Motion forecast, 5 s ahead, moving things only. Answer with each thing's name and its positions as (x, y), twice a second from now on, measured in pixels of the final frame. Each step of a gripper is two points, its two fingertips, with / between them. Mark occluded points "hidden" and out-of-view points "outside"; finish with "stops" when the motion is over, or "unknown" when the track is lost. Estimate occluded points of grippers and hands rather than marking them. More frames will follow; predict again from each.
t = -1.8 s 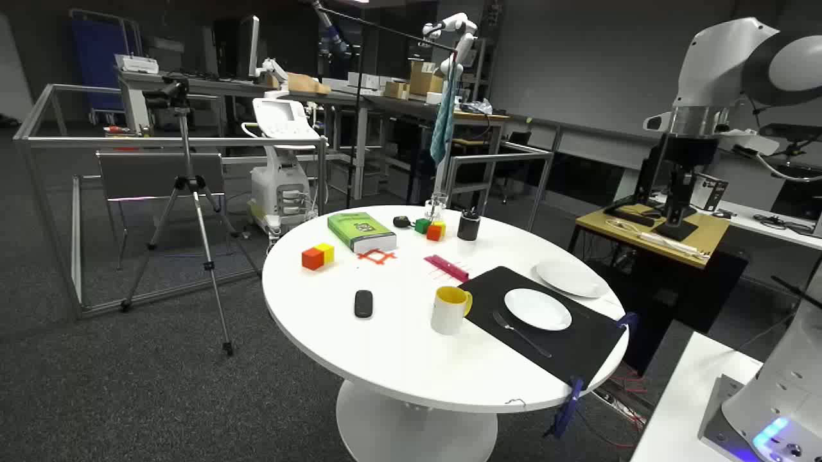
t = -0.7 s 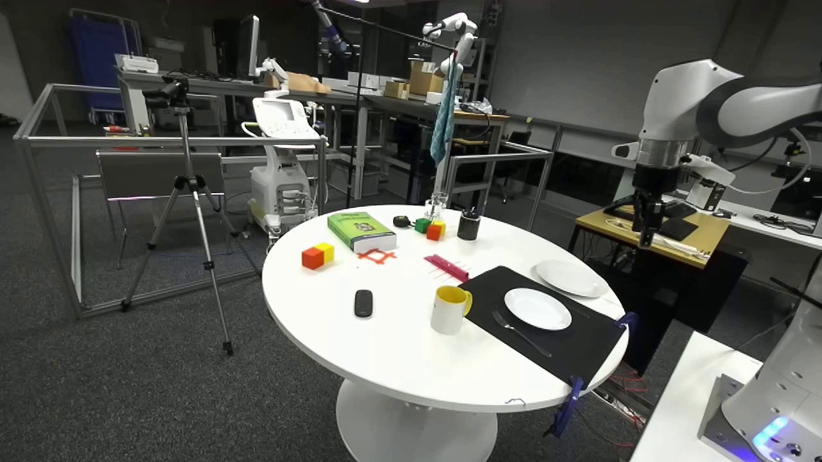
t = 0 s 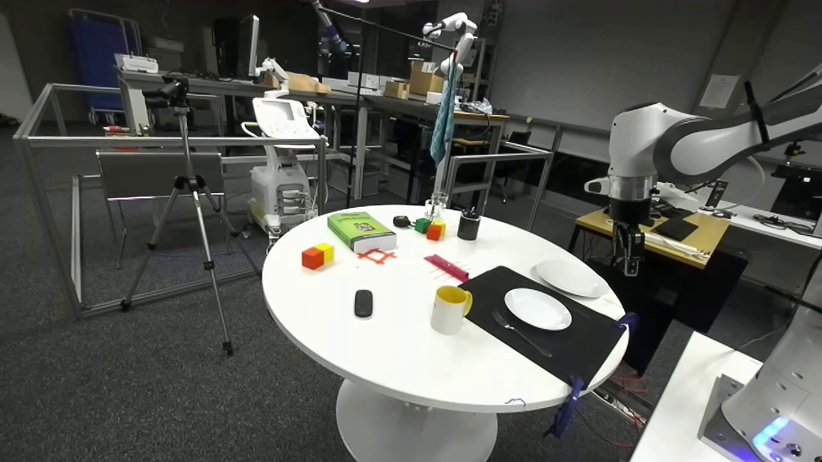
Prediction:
gripper: (618, 257)/(629, 274) (614, 257)/(626, 276) (600, 266)/(610, 286) (579, 271)/(586, 294) (570, 280)/(573, 309) (567, 283)/(564, 312) (567, 281)/(564, 309) (572, 276)/(568, 302) (572, 277)/(567, 303) (565, 278)/(560, 306) (556, 287)/(550, 316)

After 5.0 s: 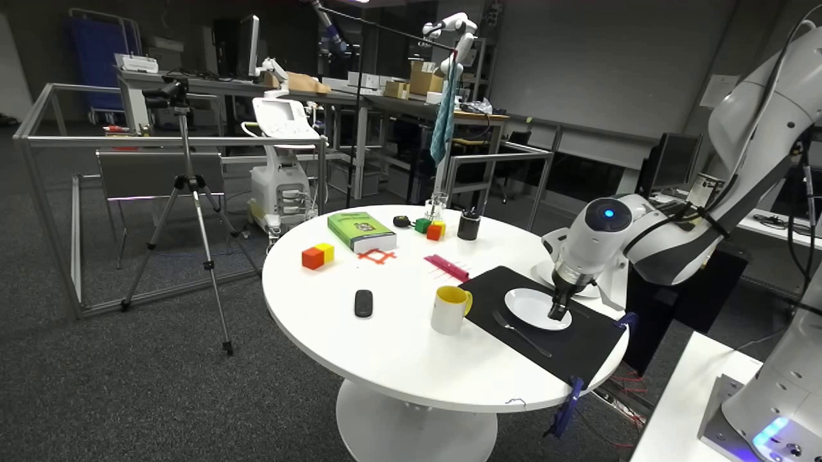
gripper: (556, 287)/(550, 316) (548, 301)/(543, 331) (545, 305)/(540, 336) (543, 307)/(538, 337) (543, 306)/(538, 337) (543, 305)/(539, 336) (543, 302)/(539, 334) (545, 301)/(541, 332) (545, 307)/(543, 327) (546, 315)/(546, 317) (549, 306)/(549, 307)

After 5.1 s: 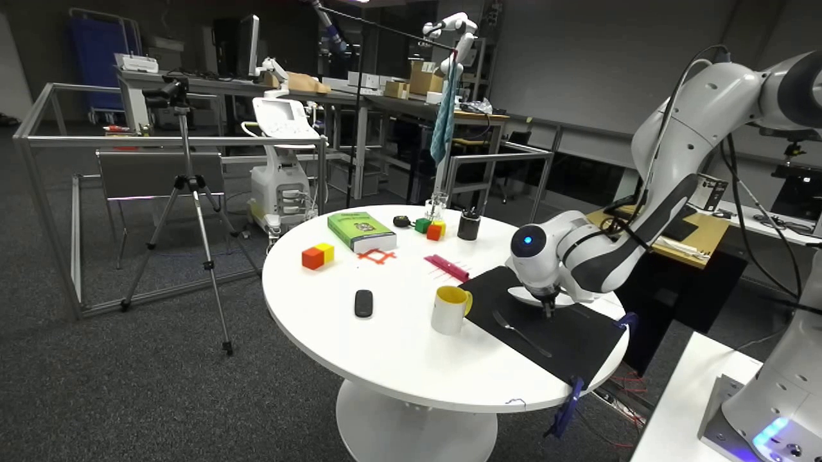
white round plate: (542, 295) (540, 286) (532, 280) (523, 281) (520, 282) (515, 285) (509, 292) (506, 304) (503, 323) (500, 344) (495, 352)
gripper: (549, 305)/(549, 306) (550, 295)/(550, 296) (543, 291)/(543, 292) (536, 291)/(536, 292) (538, 294)/(538, 296) (537, 296)/(537, 298) (535, 306)/(535, 308) (535, 318)/(536, 319) (537, 338)/(538, 339) (534, 359)/(535, 361) (529, 366)/(529, 368)

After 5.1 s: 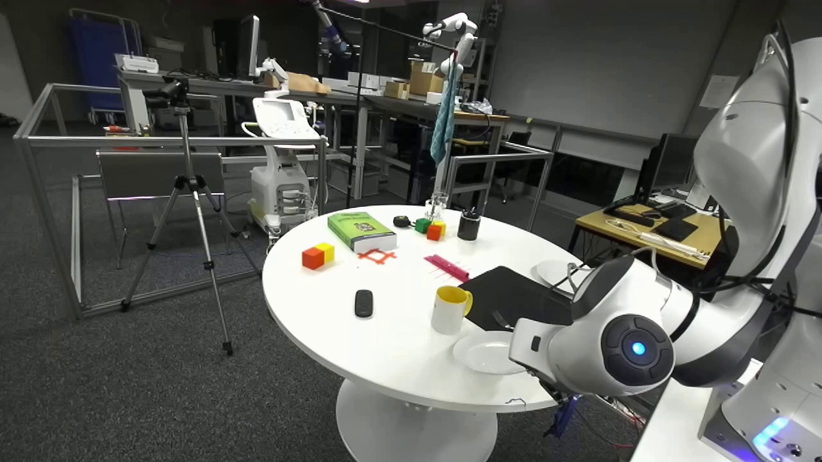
white round plate: (495, 353) (492, 360) (491, 364) (492, 370) stops
gripper: (527, 367)/(528, 369) (526, 374)/(527, 376) (523, 376)/(525, 378) (517, 366)/(532, 394) (513, 361)/(538, 403) (509, 367)/(535, 412) (498, 334)/(517, 380) (492, 284)/(499, 323) (504, 249)/(500, 277) (520, 231)/(510, 249) (534, 228)/(521, 241)

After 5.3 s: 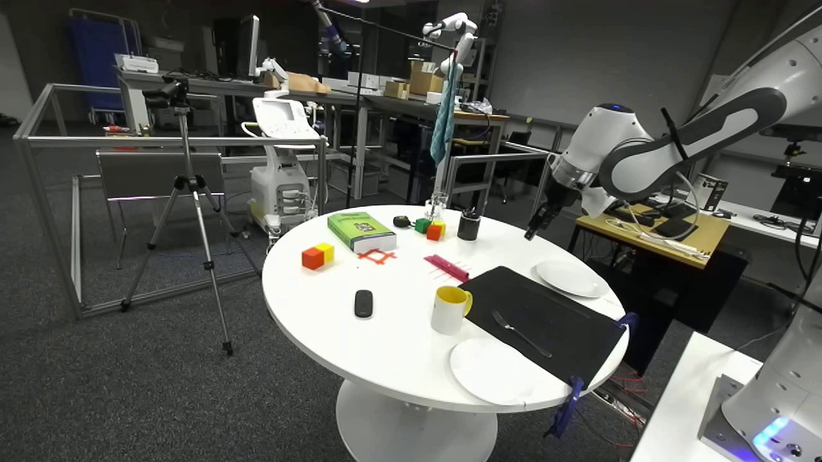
gripper: (540, 227)/(527, 238) (544, 228)/(530, 237) (544, 229)/(530, 239) (544, 231)/(530, 240) (545, 217)/(529, 223) (556, 209)/(538, 218) (555, 209)/(537, 223) (551, 215)/(533, 231) (552, 226)/(536, 244) (554, 238)/(539, 257) (554, 238)/(538, 257)

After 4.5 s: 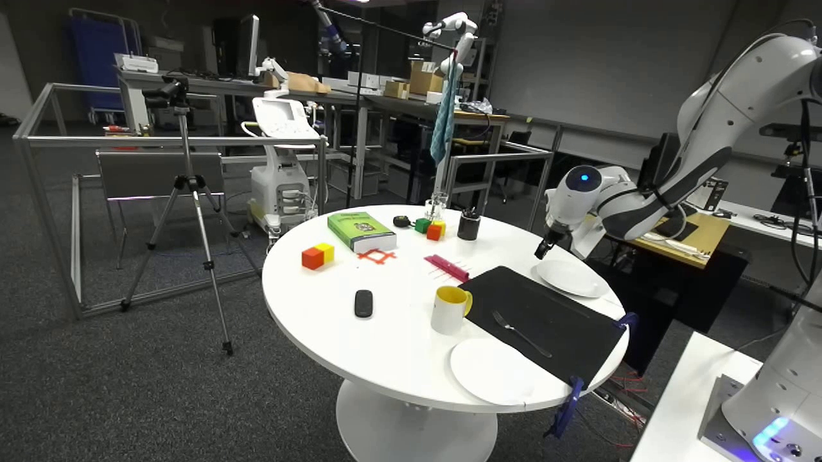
gripper: (554, 238)/(539, 257) (553, 238)/(538, 257) (552, 245)/(537, 265) (554, 254)/(540, 275) (557, 255)/(544, 276) (562, 260)/(548, 280) (568, 264)/(554, 284) (569, 268)/(555, 288) stops

